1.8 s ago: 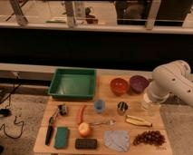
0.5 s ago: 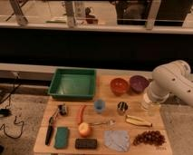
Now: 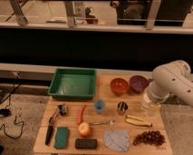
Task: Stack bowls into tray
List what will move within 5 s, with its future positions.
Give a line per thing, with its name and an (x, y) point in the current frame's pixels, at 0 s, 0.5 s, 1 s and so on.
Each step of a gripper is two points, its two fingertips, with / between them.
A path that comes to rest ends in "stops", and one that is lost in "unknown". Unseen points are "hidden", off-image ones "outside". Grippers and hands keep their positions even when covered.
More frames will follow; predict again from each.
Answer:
robot's right gripper: (151, 113)/(145, 91) (151, 113)/(145, 91) (151, 113)/(145, 91) (151, 113)/(145, 91) (150, 112)/(145, 90) (146, 106)/(141, 85) (139, 101)/(134, 81) (139, 101)/(135, 81) (132, 97)/(128, 78) (127, 93)/(123, 74) (125, 96)/(122, 78)

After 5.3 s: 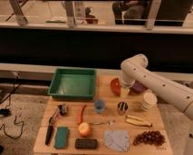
red bowl: (119, 87) (119, 87) (119, 87) (119, 87) (119, 87) (119, 87) (119, 87) (119, 87) (119, 86) (119, 84) (118, 82)
robot's right gripper: (122, 96)/(119, 79) (121, 96)/(117, 79) (119, 97)/(115, 80) (119, 97)/(116, 81) (121, 98)/(119, 82) (120, 99)/(118, 83) (119, 98)/(117, 84) (120, 96)/(118, 86) (120, 92)/(119, 89) (119, 91)/(119, 88) (119, 88)/(119, 85)

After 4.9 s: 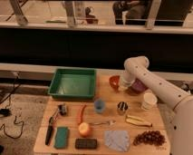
red bowl: (118, 83) (118, 79) (120, 73) (126, 71) (131, 72) (137, 72) (138, 74) (137, 76) (140, 75) (140, 77) (139, 78)
robot's right gripper: (119, 88)/(119, 85) (119, 85)/(118, 82) (121, 80)/(120, 76) (127, 77)/(127, 74) (133, 77)/(133, 74) (136, 78)/(136, 74) (138, 80)/(138, 76) (135, 81)/(136, 78) (138, 80)/(139, 77) (138, 81)/(139, 78) (138, 83)/(138, 80)

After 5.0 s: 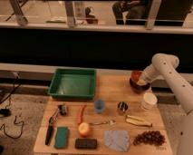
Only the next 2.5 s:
red bowl: (139, 78) (139, 80) (139, 81) (140, 83) (139, 84) (139, 84)
robot's right gripper: (138, 83)/(138, 80) (139, 83)/(140, 80) (138, 86)/(141, 77) (137, 89)/(142, 74) stops

